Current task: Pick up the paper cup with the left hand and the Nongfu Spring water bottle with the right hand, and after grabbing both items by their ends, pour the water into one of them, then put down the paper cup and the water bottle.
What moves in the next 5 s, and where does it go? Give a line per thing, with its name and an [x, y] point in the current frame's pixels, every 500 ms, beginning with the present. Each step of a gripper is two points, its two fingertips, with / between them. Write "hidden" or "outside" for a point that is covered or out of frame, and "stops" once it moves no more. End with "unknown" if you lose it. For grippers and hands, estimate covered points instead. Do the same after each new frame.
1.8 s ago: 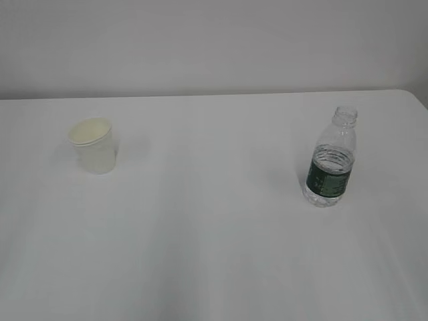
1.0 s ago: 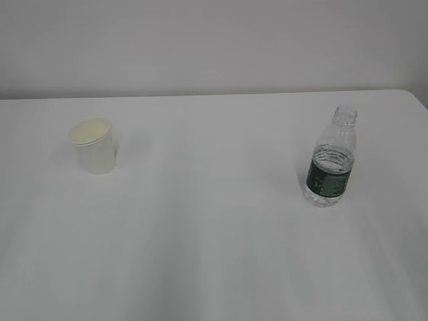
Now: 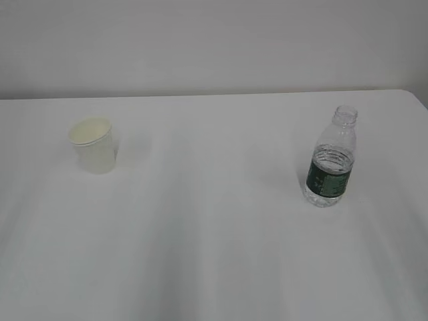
robot's left gripper: outside outside outside outside outside outside outside outside/[0, 121] [2, 142]/[37, 146] outside/[31, 160] [20, 188]/[52, 193]
robot's right gripper: outside outside outside outside outside [421, 88]/outside [407, 89]/outside [396, 112]/outside [388, 139]/outside [370, 162]/[411, 151] [358, 179]/[396, 168]

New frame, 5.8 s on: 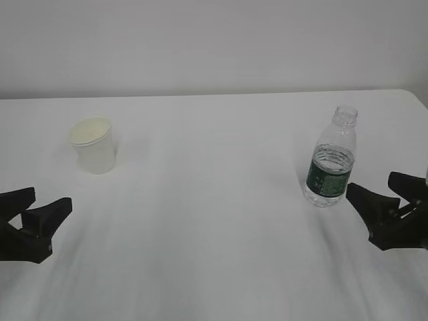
robot's left gripper: [37, 195]/[67, 203] [33, 194]/[63, 201] [34, 202]/[64, 208] [34, 193]/[75, 200] [43, 188]/[83, 195] [49, 187]/[87, 193] stops
robot's right gripper: [350, 191]/[387, 180] [355, 203]/[392, 192] [355, 197]/[393, 186] [355, 196]/[392, 185] [346, 195]/[381, 185] [334, 190]/[367, 180] [326, 184]/[358, 174] [319, 176]/[350, 166] [318, 171]/[349, 161] [313, 178]/[342, 168] [307, 169]/[336, 160]

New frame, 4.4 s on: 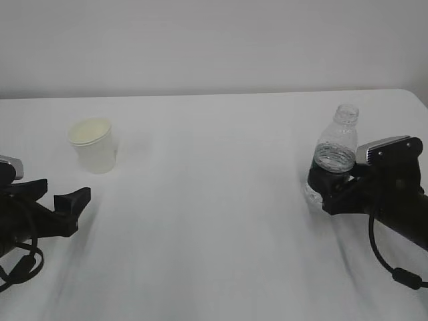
clear water bottle with green label: [333, 156] [334, 156] [333, 156] [333, 156] [331, 156] [334, 145] [331, 146] [329, 149] [328, 150] stops
robot's left gripper: [50, 187]/[86, 193] [50, 187]/[86, 193] [51, 187]/[85, 193] [51, 187]/[85, 193] [51, 187]/[85, 193] [51, 187]/[86, 193] [51, 187]/[86, 193] [58, 186]/[92, 192] [45, 179]/[78, 184] [61, 172]/[90, 179] [64, 155]/[93, 161]
robot's right gripper: [314, 175]/[344, 165] [308, 169]/[336, 159] [302, 177]/[330, 167] [303, 176]/[329, 167] [304, 176]/[325, 168] [305, 165]/[327, 156] [303, 169]/[325, 159] [299, 172]/[320, 160] stops

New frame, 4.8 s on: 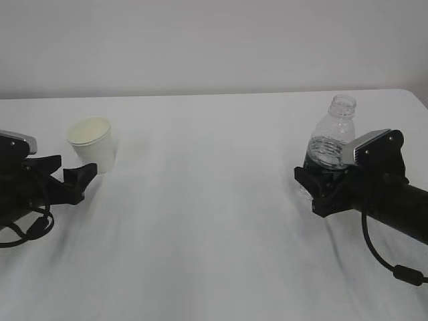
white paper cup: [93, 146] [93, 146] [93, 146] [93, 146] [93, 145] [96, 144] [98, 144] [98, 144] [98, 144] [99, 143] [105, 144]
robot's left gripper: [63, 162]/[92, 169] [65, 153]/[94, 159] [72, 158]/[100, 163] [78, 156]/[107, 162] [81, 146]/[110, 153] [92, 133]/[120, 140] [93, 139]/[120, 145] [93, 142]/[120, 148] [94, 144]/[120, 150] [96, 144]/[118, 149] [105, 144]/[122, 150]

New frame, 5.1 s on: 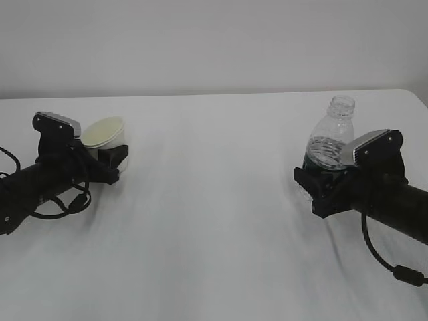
white paper cup: [106, 144] [118, 136] [133, 147] [144, 164] [159, 180] [181, 191] [205, 200] [229, 209] [241, 209] [242, 204] [242, 201]
clear water bottle with green label: [326, 152] [326, 152] [326, 152] [324, 154] [319, 158] [310, 159] [301, 160] [292, 160] [285, 153] [280, 143] [278, 136]
robot's left gripper: [106, 144]/[124, 150] [120, 135]/[136, 143] [138, 141]/[151, 152] [152, 159]/[161, 173] [161, 174]/[168, 190] [197, 191]/[202, 210] [212, 198]/[217, 219] [241, 202]/[245, 227] [252, 206]/[256, 232] [251, 200]/[257, 225] [251, 197]/[257, 222]
robot's right gripper: [298, 173]/[318, 162] [298, 174]/[318, 162] [298, 174]/[318, 161] [297, 174]/[317, 162] [292, 179]/[311, 165] [282, 184]/[299, 168] [258, 188]/[274, 168] [261, 185]/[277, 164] [263, 174]/[279, 153] [257, 164]/[273, 140] [258, 154]/[273, 129]

